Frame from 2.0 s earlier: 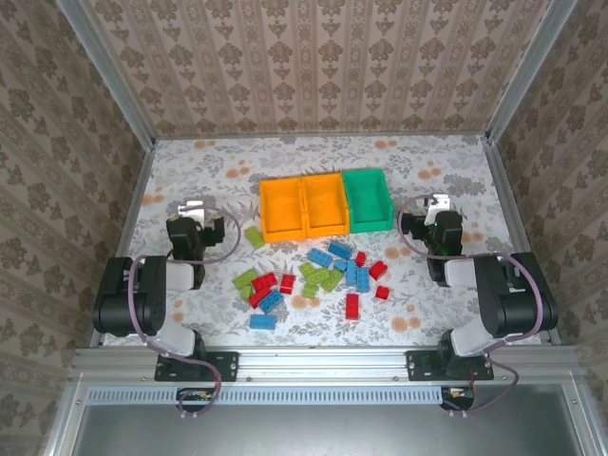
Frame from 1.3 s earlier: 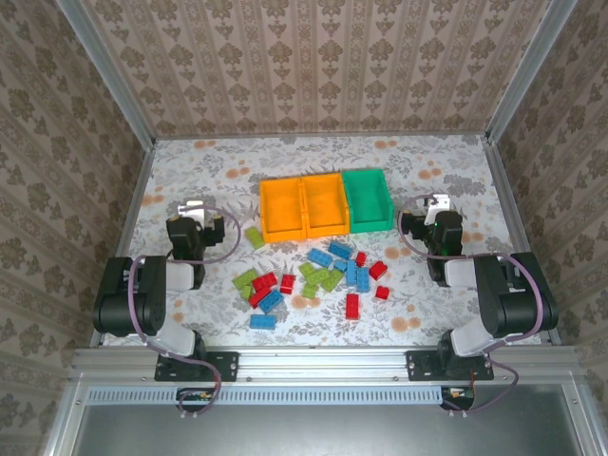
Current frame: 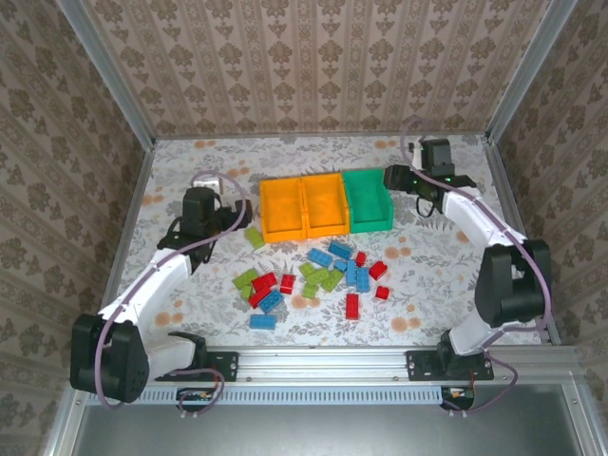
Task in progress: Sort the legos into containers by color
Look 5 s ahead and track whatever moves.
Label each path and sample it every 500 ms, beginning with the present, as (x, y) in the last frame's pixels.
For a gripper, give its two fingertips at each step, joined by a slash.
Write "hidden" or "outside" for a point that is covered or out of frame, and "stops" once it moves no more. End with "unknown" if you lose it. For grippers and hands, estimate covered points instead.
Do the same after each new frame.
orange bin: (282, 209) (282, 209) (287, 207) (292, 205) stops
orange bin: (325, 204) (325, 204) (330, 204) (334, 204) stops
green bin: (368, 200) (368, 200) (373, 202) (378, 203) (382, 204) stops
long green brick: (255, 237) (255, 237) (255, 237) (255, 237) (255, 237) (255, 237) (255, 237) (252, 238) (249, 238) hidden (293, 193)
robot's left gripper: (209, 208)/(242, 204) (216, 216)/(249, 213) (208, 226)/(241, 220) (203, 236)/(235, 228) (211, 240)/(241, 232) (225, 236)/(254, 227) (238, 238)/(266, 230) (242, 239)/(258, 235) (245, 236)/(253, 234) (268, 179)/(277, 179) (291, 189)/(299, 189)
robot's right gripper: (389, 177)/(411, 179) (374, 200)/(392, 202) (384, 205)/(390, 206) (395, 210)/(400, 210) (396, 212)/(401, 212) (391, 208)/(407, 208) (392, 208)/(416, 210) (395, 215)/(419, 217) (397, 219)/(422, 221) (363, 240)/(386, 236) (327, 275)/(352, 267)

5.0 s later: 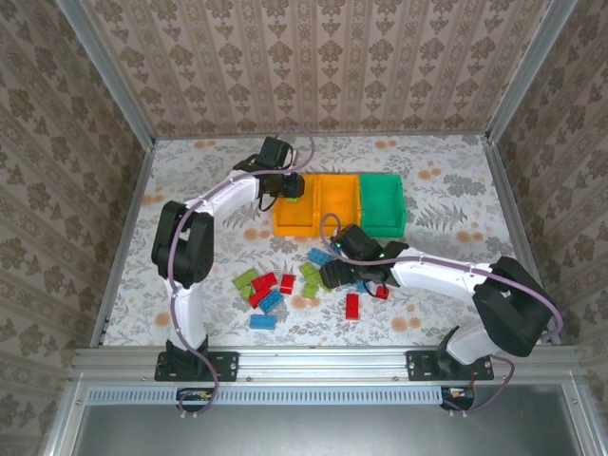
long green brick: (293, 193) (305, 206) (305, 206) (305, 206) hidden hidden hidden hidden (306, 206) stops
long green brick: (318, 276) hidden hidden hidden hidden hidden hidden hidden (293, 217) stops
robot's left gripper: (291, 189)/(299, 189) (278, 194)/(300, 195) (259, 206)/(289, 205) (250, 211)/(281, 210) (241, 217)/(272, 214) (229, 233)/(261, 229) (228, 247)/(259, 243) (231, 249)/(261, 246) (237, 244)/(268, 242) stops
robot's right gripper: (327, 275)/(352, 266) (310, 276)/(337, 265) (307, 282)/(334, 268) (306, 281)/(329, 269) (303, 271)/(323, 261) (290, 214)/(310, 208) (281, 206)/(303, 201) (287, 212)/(315, 206) (329, 274)/(358, 270) (343, 303)/(368, 302) (346, 306)/(357, 306)

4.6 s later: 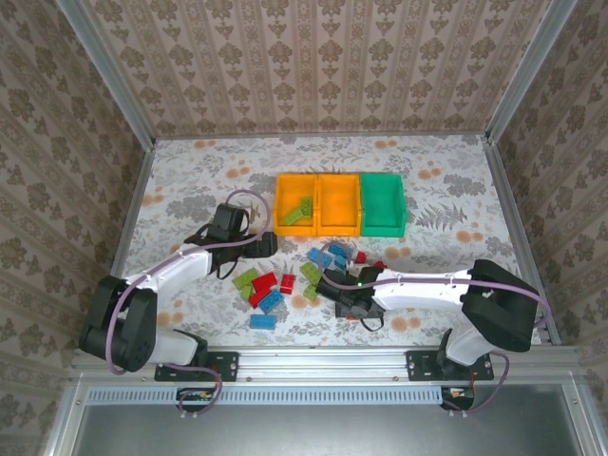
long red brick: (352, 306) hidden hidden (378, 200) (381, 209) (383, 214) (386, 218) (382, 215) (376, 211) stops
robot's left gripper: (241, 244)/(271, 243) (242, 243)/(272, 242) (245, 241)/(275, 241) (254, 247)/(283, 251) (269, 263)/(292, 272) (280, 272)/(298, 283) (283, 274)/(297, 282) (287, 275)/(295, 280) (286, 274)/(294, 279) (283, 259)/(292, 264) (327, 211)/(335, 215)
robot's right gripper: (346, 306)/(370, 306) (345, 305)/(356, 305) (378, 226)/(388, 228) (377, 198)/(387, 199) (374, 203)/(391, 203) (376, 205)/(398, 207) (377, 209)/(399, 210) (373, 208)/(395, 210) (360, 199)/(386, 203) (357, 202)/(383, 206) (384, 222)/(411, 228)

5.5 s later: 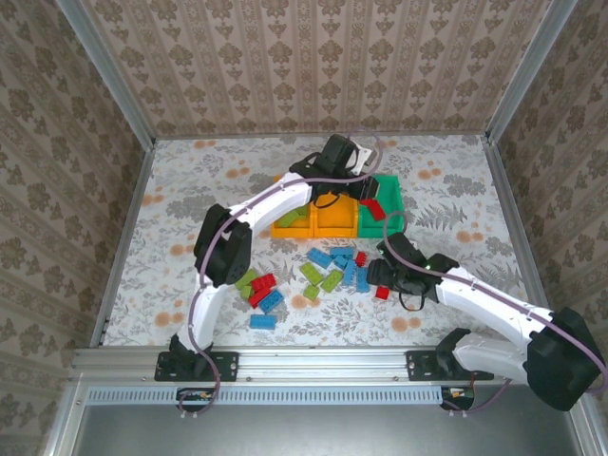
curved red brick: (367, 197) (373, 200) (370, 213) (370, 216) (371, 217) (371, 217) hidden (370, 219) stops
small red brick: (382, 293) (382, 293) hidden hidden hidden hidden hidden (382, 202) (382, 202) hidden hidden
robot's left gripper: (367, 187)/(375, 190) (375, 189)/(382, 191) (369, 191)/(385, 196) (349, 199)/(375, 206) (312, 219)/(341, 228) (271, 247)/(301, 255) (265, 249)/(295, 255) (266, 249)/(296, 255) (268, 250)/(297, 256) (271, 252)/(301, 260) (289, 269)/(314, 283)
robot's right gripper: (375, 274)/(399, 279) (376, 291)/(397, 297) (377, 293)/(389, 296) (382, 255)/(392, 258) (379, 205)/(389, 207) (370, 205)/(390, 207) (374, 228)/(397, 234) (369, 262)/(390, 270) (372, 268)/(382, 272) (378, 232)/(387, 234) (375, 199)/(384, 200)

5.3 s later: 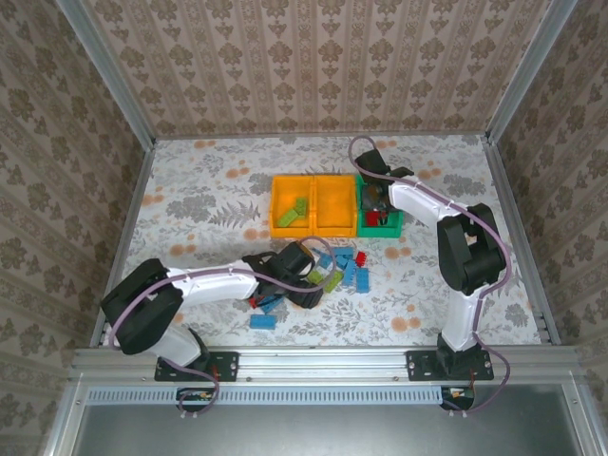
long green brick: (312, 274) (312, 274) (312, 274) (312, 274) (312, 274) (312, 274) hidden hidden hidden hidden (287, 197)
robot's left gripper: (294, 281)/(314, 294) (300, 284)/(320, 298) (304, 286)/(313, 292) (288, 234)/(298, 238) (281, 211)/(291, 212) (288, 197)/(300, 197) (279, 199)/(306, 198) (262, 200)/(291, 198) (246, 213)/(275, 209) (234, 239)/(264, 236) (231, 260)/(262, 257)
robot's right gripper: (371, 202)/(388, 203) (369, 194)/(394, 196) (370, 197)/(395, 200) (368, 209)/(394, 211) (342, 241)/(366, 237) (322, 269)/(344, 262) (307, 280)/(326, 270) (306, 284)/(322, 274) (308, 282)/(316, 277) (302, 244)/(310, 241) (287, 207)/(295, 207)

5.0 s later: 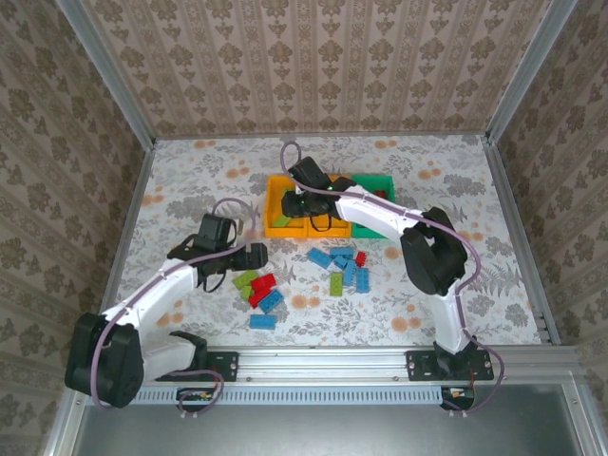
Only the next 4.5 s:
long green brick: (288, 197) (283, 206) (278, 213) stops
small green brick: (247, 292) hidden hidden hidden hidden hidden hidden hidden (287, 205) (288, 207)
robot's left gripper: (231, 258)/(261, 255) (235, 285)/(260, 282) (238, 288)/(255, 286) (244, 288)/(253, 287) (244, 287)/(254, 286) (248, 281)/(257, 280) (256, 240)/(266, 239) (277, 196)/(287, 195) (280, 193)/(290, 192) (281, 196)/(294, 194)
robot's right gripper: (287, 207)/(296, 207) (281, 206)/(297, 206) (280, 206)/(304, 206) (294, 195)/(318, 197) (308, 204)/(333, 206) (313, 207)/(338, 208) (321, 216)/(346, 217) (316, 262)/(341, 260) (324, 285)/(348, 285) (326, 291)/(348, 290)

